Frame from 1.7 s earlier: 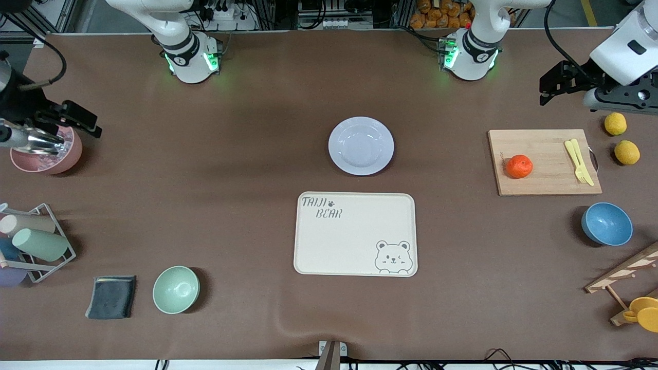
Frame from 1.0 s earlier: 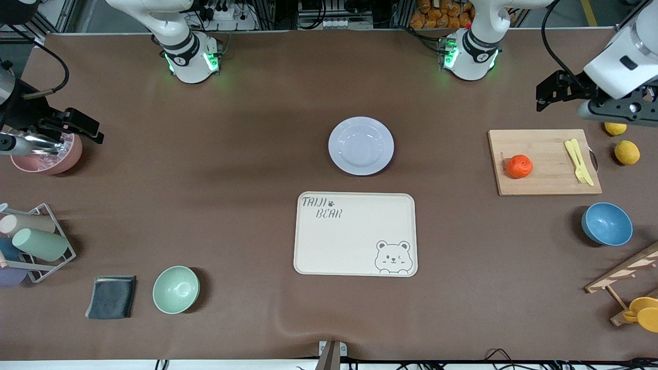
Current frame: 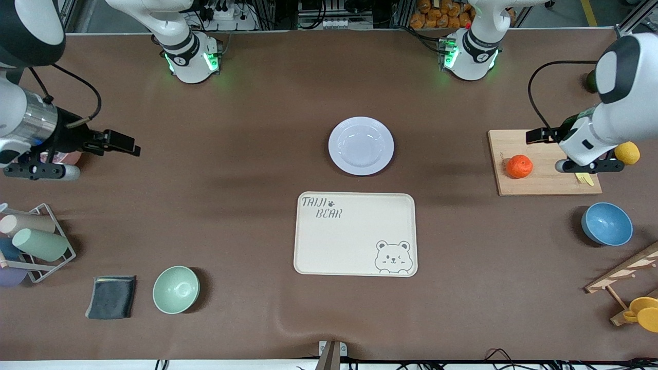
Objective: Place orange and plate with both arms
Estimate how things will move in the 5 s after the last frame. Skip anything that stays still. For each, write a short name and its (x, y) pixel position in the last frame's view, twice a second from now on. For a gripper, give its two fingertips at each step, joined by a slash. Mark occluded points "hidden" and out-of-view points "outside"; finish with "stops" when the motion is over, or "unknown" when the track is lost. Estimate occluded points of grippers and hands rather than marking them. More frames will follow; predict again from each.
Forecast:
orange: (519, 166) (519, 166) (519, 166) (519, 166) (517, 166) (516, 166) (521, 167) (525, 167) (485, 162) hidden hidden
robot's left gripper: (529, 141)/(563, 140) (521, 149)/(552, 148) (521, 156)/(550, 162) (514, 157)/(541, 164) (508, 159)/(535, 166) (504, 161)/(529, 169) (507, 163)/(526, 169) (516, 165)/(538, 171) (474, 159)/(497, 163) (415, 149)/(438, 150) (371, 137)/(392, 137)
robot's right gripper: (105, 151)/(138, 152) (130, 156)/(161, 156) (144, 154)/(172, 154) (165, 155)/(189, 156) (187, 159)/(205, 162) (211, 163)/(226, 163) (227, 163)/(241, 163) (237, 164)/(250, 162) stops

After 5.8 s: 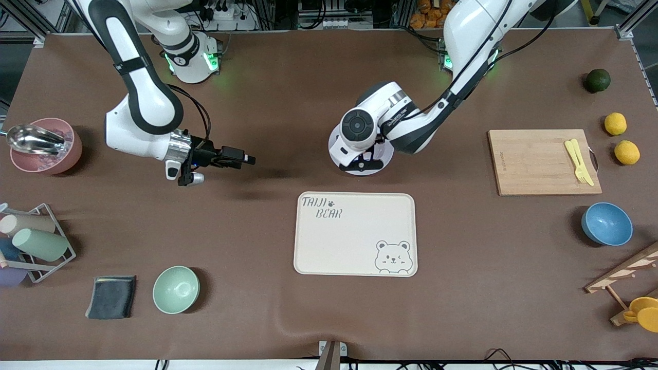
robot's left gripper: (350, 142)/(370, 141) (347, 143)/(367, 142) (347, 143)/(366, 142) (343, 148)/(369, 146) (374, 168)/(404, 161) (445, 190)/(479, 184) (515, 184)/(553, 183) (552, 152)/(596, 152) (546, 123)/(591, 124) (543, 125)/(587, 126) (542, 125)/(586, 127)
robot's right gripper: (242, 165)/(255, 161) (242, 165)/(255, 161) (242, 166)/(255, 162) (242, 166)/(256, 161) (252, 165)/(265, 160) (279, 157)/(292, 152) (295, 153)/(307, 148) (315, 147)/(325, 143) (323, 148)/(332, 144) (330, 148)/(336, 146) (332, 148)/(336, 146)

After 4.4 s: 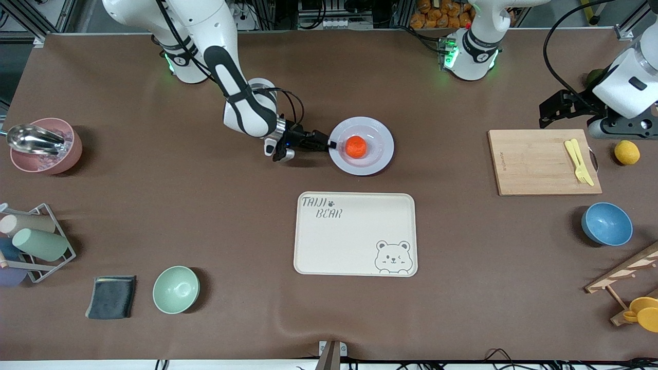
orange: (356, 147) (356, 147) (359, 149) (362, 151) (365, 153) (365, 160) (356, 180) (347, 204) (346, 223) (348, 228) (348, 231)
white round plate: (361, 146) (361, 146) (364, 146) (366, 147) (370, 148) (370, 154) (362, 174) (354, 198) (352, 217) (353, 223) (353, 226)
robot's right gripper: (330, 148)/(336, 145) (332, 147)/(336, 146) (335, 146)/(338, 145) (341, 145)/(342, 144) (345, 146)/(345, 146) (346, 146)/(347, 146) (335, 166)/(336, 165) (327, 187)/(327, 187) (328, 205)/(328, 206) (329, 213)/(329, 214) (324, 214)/(328, 217)

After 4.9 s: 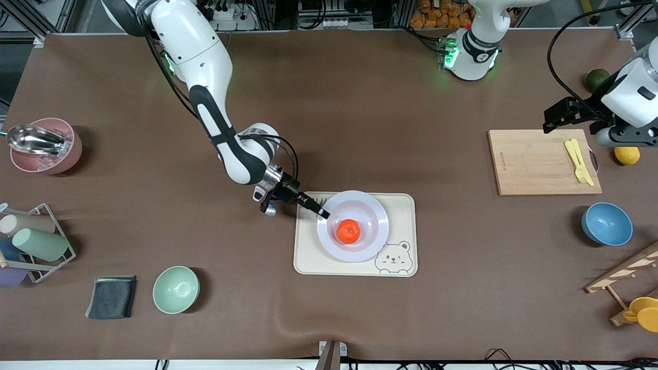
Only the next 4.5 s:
robot's right gripper: (326, 214)/(329, 216) (320, 215)/(325, 218) (315, 218)/(321, 224) (303, 222)/(310, 229) (280, 216)/(288, 225) (235, 212)/(248, 221) (180, 207)/(199, 214) (119, 196)/(146, 199) (74, 172)/(109, 174) (46, 150)/(86, 151)

